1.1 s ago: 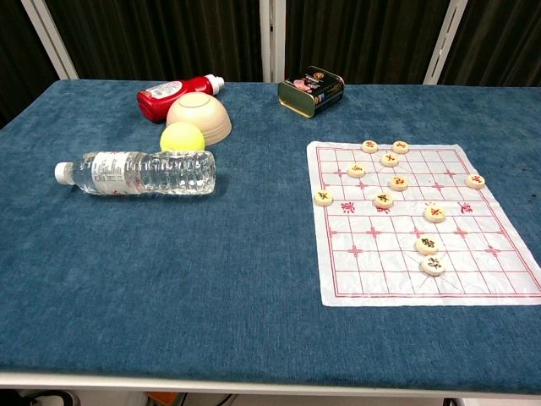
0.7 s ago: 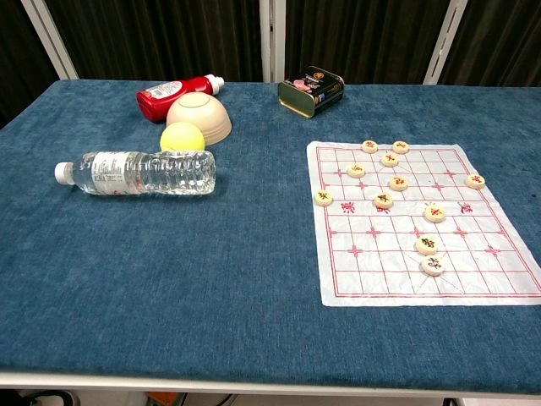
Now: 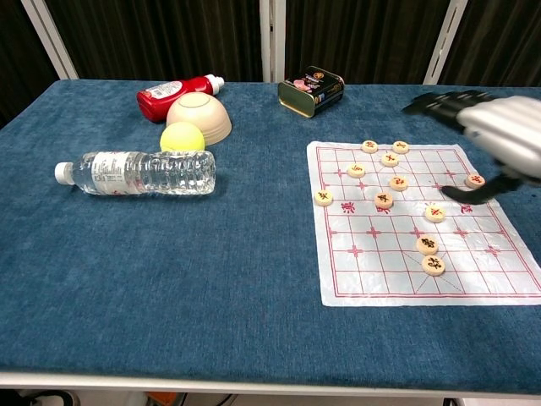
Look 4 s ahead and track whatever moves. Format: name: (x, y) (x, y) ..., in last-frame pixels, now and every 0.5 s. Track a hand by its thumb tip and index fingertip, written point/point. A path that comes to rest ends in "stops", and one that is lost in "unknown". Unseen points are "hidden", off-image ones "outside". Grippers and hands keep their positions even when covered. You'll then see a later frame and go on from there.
round wooden xiangqi piece with black character: (383, 200) (383, 200) (383, 200) (384, 191) (388, 161) (383, 139) (378, 139) (372, 141) (372, 141)
silver and black robot hand: (442, 189)/(404, 111) (396, 207)/(367, 160) (392, 211)/(373, 184) (389, 199)/(378, 182) (391, 171)/(382, 151) (386, 149)/(380, 130) (380, 148)/(374, 129) (379, 142)/(369, 116) (389, 120)/(378, 75)

